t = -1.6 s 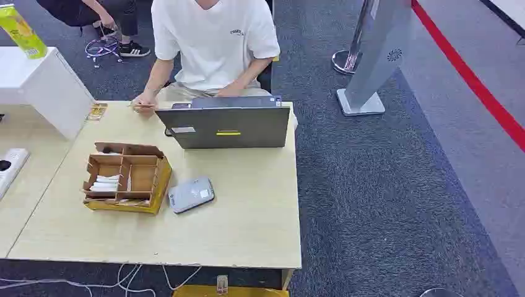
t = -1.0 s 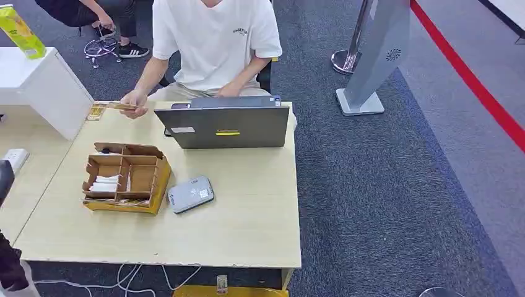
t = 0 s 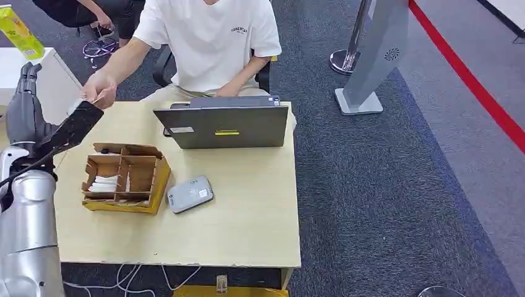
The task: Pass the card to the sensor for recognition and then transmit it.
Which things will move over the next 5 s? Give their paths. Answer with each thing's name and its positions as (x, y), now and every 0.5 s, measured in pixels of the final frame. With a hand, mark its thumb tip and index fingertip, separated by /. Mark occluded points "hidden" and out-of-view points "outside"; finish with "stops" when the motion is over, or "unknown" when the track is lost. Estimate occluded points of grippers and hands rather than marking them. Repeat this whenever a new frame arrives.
printed card: (79, 105) (79, 100) (80, 95) (117, 100) (141, 103) (184, 156) (188, 164) (186, 166) (183, 178) (182, 172) (171, 129)
robot hand: (72, 121)/(39, 65) (74, 112)/(52, 74) (76, 103)/(65, 83) (112, 107)/(106, 94) (131, 112)/(128, 100) (176, 161)/(180, 149) (181, 168)/(187, 155) (180, 170)/(186, 157) (179, 181)/(189, 170) (176, 176)/(183, 165) (166, 134)/(168, 122)
human hand on the left: (89, 98)/(84, 100) (118, 99)/(114, 102) (147, 100)/(144, 105) (161, 101)/(158, 107) (161, 101)/(158, 107) (161, 100)/(159, 107) (161, 100)/(159, 107) (161, 100)/(159, 106) (161, 99)/(159, 106) (160, 100)/(157, 107) (155, 105)/(149, 110)

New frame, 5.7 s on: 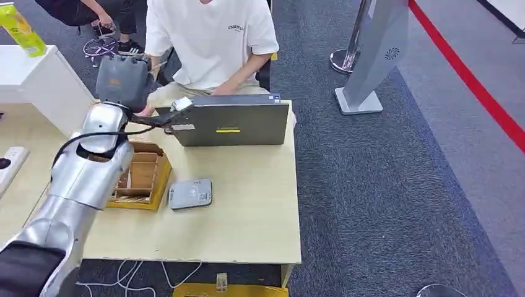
printed card: (155, 68) (121, 58) (122, 82) (125, 101) (131, 109) (135, 115) stops
shiny printed card: (132, 198) (132, 198) (132, 198) (132, 198) (132, 198) (132, 198) (132, 198) (141, 199) (180, 226) (188, 233) (188, 233)
robot hand: (151, 76)/(148, 62) (115, 64)/(115, 48) (116, 83)/(115, 45) (123, 113)/(121, 60) (138, 153)/(136, 104) (147, 187)/(145, 142) (129, 195)/(132, 148) (118, 205)/(122, 158) (124, 216)/(128, 170) (108, 215)/(109, 168) (100, 215)/(99, 167)
human hand on the left: (149, 112)/(138, 115) (117, 84)/(109, 91) (119, 90)/(111, 94) (128, 98)/(118, 102) (139, 104)/(129, 111) (150, 108)/(141, 117) (159, 103)/(156, 110) (167, 98)/(167, 104) (167, 98)/(167, 104) (168, 98)/(169, 104) (163, 108)/(159, 113)

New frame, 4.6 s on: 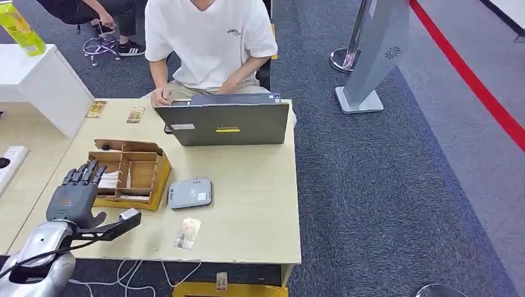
printed card: hidden hidden hidden (98, 203) (98, 203) (98, 203) (98, 203) (98, 202) (99, 194) (101, 186) (67, 92)
robot hand: (104, 214)/(104, 167) (99, 215)/(98, 167) (94, 216)/(92, 167) (92, 217)/(89, 168) (99, 218)/(95, 171) (97, 219)/(92, 172) (93, 216)/(90, 181) (89, 208)/(89, 194) (91, 200)/(90, 188) (93, 192)/(92, 182) (60, 98)/(55, 86)
human hand on the left: (168, 98)/(170, 103) (162, 111)/(157, 116) (156, 124)/(143, 128) (150, 136)/(132, 139) (145, 140)/(129, 146) (145, 141)/(129, 146) (144, 141)/(129, 146) (143, 141)/(129, 146) (143, 142)/(129, 146) (143, 142)/(130, 146) (99, 109)/(85, 113)

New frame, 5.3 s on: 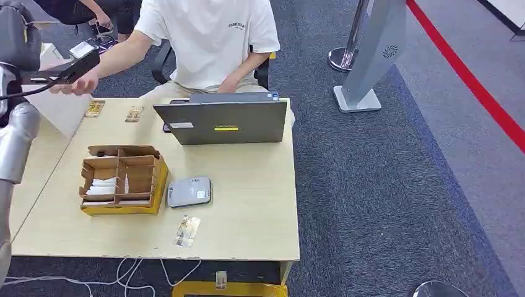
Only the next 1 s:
printed card: (42, 23) (53, 53) (116, 86)
robot hand: (34, 29)/(27, 16) (51, 58)/(37, 23) (70, 83)/(49, 28)
human hand on the left: (66, 84)/(52, 89) (58, 54)/(52, 61) (119, 81)/(114, 91)

